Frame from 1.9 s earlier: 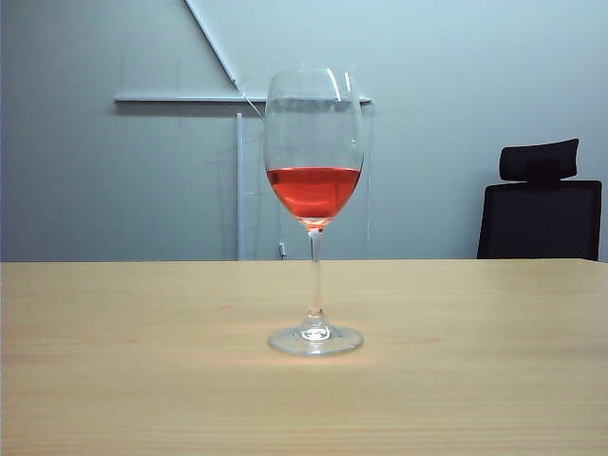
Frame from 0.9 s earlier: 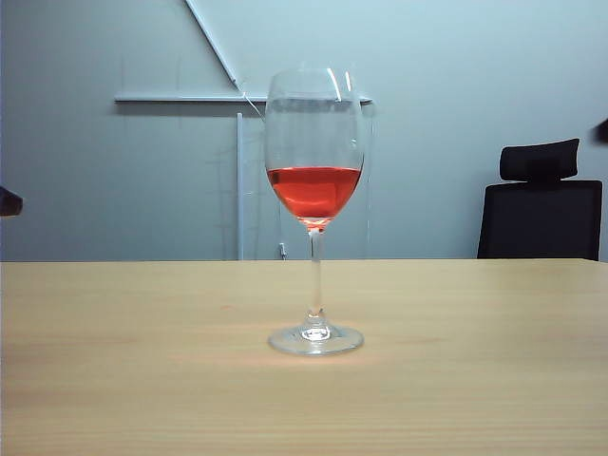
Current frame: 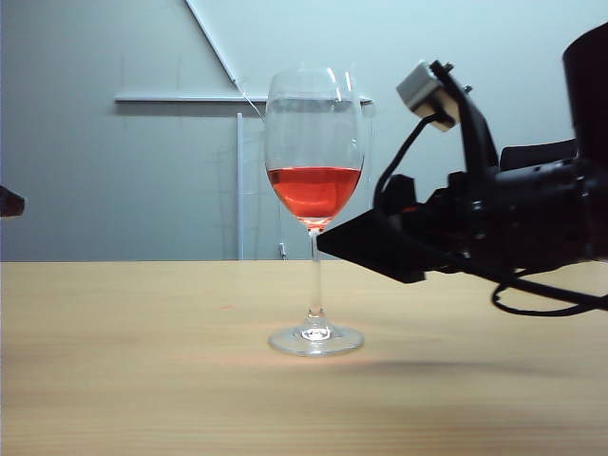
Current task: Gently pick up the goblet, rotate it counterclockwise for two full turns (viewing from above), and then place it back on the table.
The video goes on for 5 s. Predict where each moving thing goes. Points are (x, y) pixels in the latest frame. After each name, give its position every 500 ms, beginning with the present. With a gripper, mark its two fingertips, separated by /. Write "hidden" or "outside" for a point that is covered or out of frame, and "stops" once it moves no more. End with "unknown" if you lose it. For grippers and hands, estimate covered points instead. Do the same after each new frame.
goblet with red liquid: (314, 209) (314, 209) (314, 209) (314, 209) (314, 209) (315, 208) (318, 201) (326, 181) (326, 175) (313, 183) (286, 171)
robot's left gripper: (22, 207)/(22, 207) (22, 207)/(22, 207) (22, 207)/(22, 207) (22, 207)/(22, 207) (22, 207)/(22, 207) (22, 207)/(22, 207) (22, 207)/(22, 207) (22, 204)/(22, 204) (21, 195)/(21, 195) (19, 179)/(19, 179) (19, 178)/(19, 178)
robot's right gripper: (322, 244)/(354, 244) (300, 223)/(332, 224) (293, 227)/(325, 228) (292, 233)/(322, 234) (288, 244)/(307, 244) (292, 243)/(303, 243) (296, 244)/(301, 244) (306, 223)/(311, 224) (305, 219)/(310, 222) (311, 224)/(316, 225) (283, 213)/(288, 213)

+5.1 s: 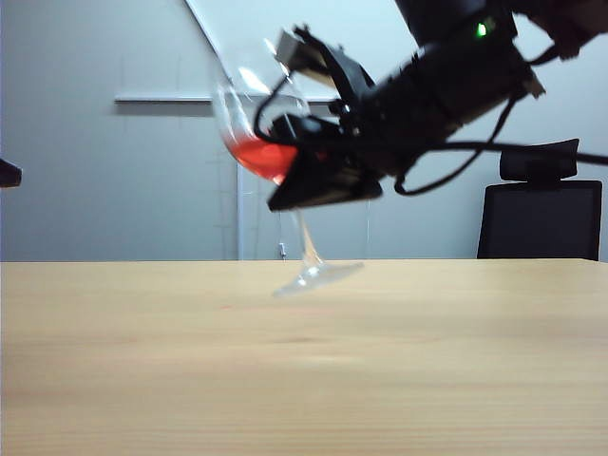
goblet with red liquid: (280, 167) (266, 126) (297, 74) (365, 92) (364, 136) (340, 162) (305, 160) (273, 122) (292, 69) (360, 44) (364, 120)
robot's left gripper: (19, 178)/(19, 178) (19, 177)/(19, 177) (19, 178)/(19, 178) (19, 178)/(19, 178) (19, 178)/(19, 178) (19, 177)/(19, 177) (16, 162)/(16, 162) stops
robot's right gripper: (274, 205)/(280, 206) (258, 171)/(263, 172) (270, 121)/(277, 123) (346, 132)/(352, 135) (366, 181)/(372, 185) (324, 184)/(330, 187) (292, 195)/(298, 197) (251, 179)/(257, 180) (264, 104)/(270, 106) (346, 85)/(353, 88) (350, 164)/(356, 166)

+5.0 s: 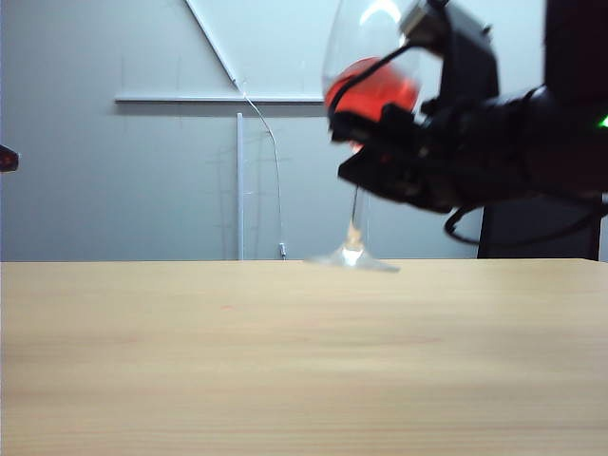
goblet with red liquid: (364, 122) (313, 178) (303, 205) (305, 206) (307, 209) stops
robot's left gripper: (16, 162)/(16, 162) (16, 162)/(16, 162) (16, 162)/(16, 162) (16, 162)/(16, 162) (16, 162)/(16, 162) (15, 162)/(15, 162) outside outside stops
robot's right gripper: (349, 165)/(355, 167) (301, 216)/(307, 216) (293, 240)/(299, 240) (293, 241)/(299, 241) (285, 241)/(313, 241) (326, 222)/(364, 223) (418, 123)/(419, 124) (478, 92)/(479, 92) (478, 95)/(479, 95) (606, 76)/(606, 76) outside

